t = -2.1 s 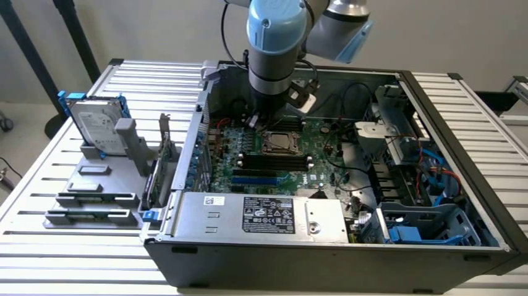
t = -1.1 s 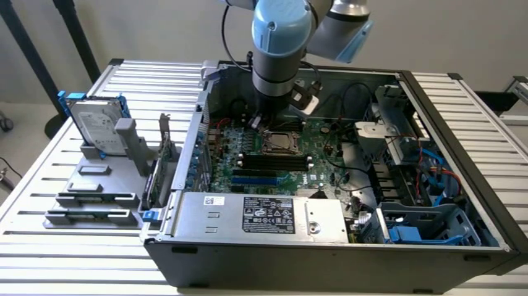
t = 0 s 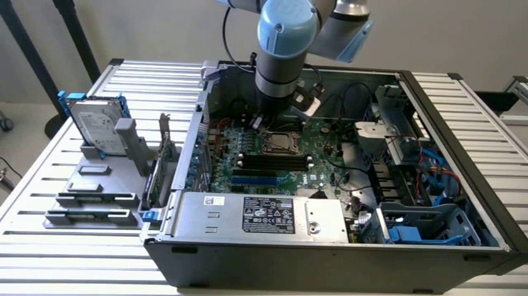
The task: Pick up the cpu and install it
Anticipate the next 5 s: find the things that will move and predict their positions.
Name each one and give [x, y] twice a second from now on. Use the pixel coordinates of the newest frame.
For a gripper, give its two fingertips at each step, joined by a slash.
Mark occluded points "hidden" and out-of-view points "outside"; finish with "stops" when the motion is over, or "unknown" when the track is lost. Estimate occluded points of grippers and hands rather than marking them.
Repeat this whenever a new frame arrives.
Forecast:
gripper: [268, 127]/[268, 127] [268, 127]/[268, 127] [269, 127]/[269, 127] [270, 128]/[270, 127] [271, 128]/[271, 128] [272, 129]/[272, 129] [273, 129]/[273, 129] [275, 129]/[275, 129] [278, 129]/[278, 129] [280, 130]/[280, 129] [283, 130]/[283, 129]

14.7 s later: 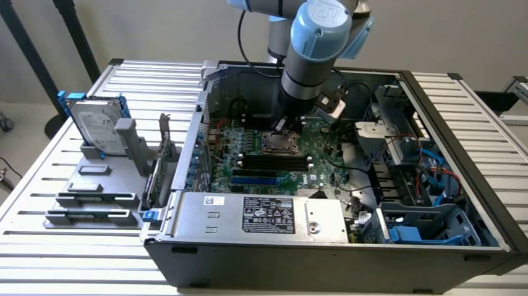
gripper: [286, 129]/[287, 129] [287, 127]/[287, 127] [286, 127]/[286, 127] [285, 128]/[286, 127] [284, 129]/[284, 128] [282, 129]/[282, 129] [280, 130]/[280, 130] [277, 131]/[277, 131] [274, 133]/[274, 133] [271, 135]/[271, 135] [268, 137]/[268, 137]

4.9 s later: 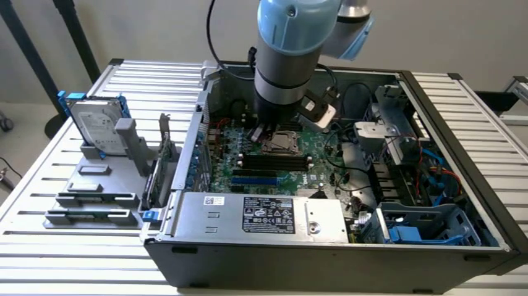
gripper: [269, 137]/[269, 137] [266, 137]/[266, 137] [265, 138]/[265, 138] [265, 140]/[265, 139] [265, 142]/[265, 142] [264, 143]/[264, 143] [260, 144]/[260, 144] [259, 146]/[259, 146] stops

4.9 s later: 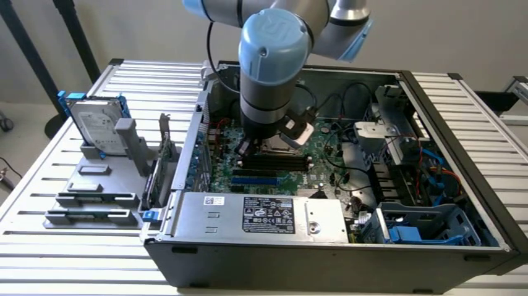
gripper: [258, 148]/[258, 148] [257, 149]/[257, 148] [257, 149]/[257, 149] [257, 150]/[257, 150] [257, 151]/[257, 151] [257, 151]/[257, 151] [257, 148]/[257, 148] [257, 144]/[257, 144] [257, 140]/[257, 140] stops

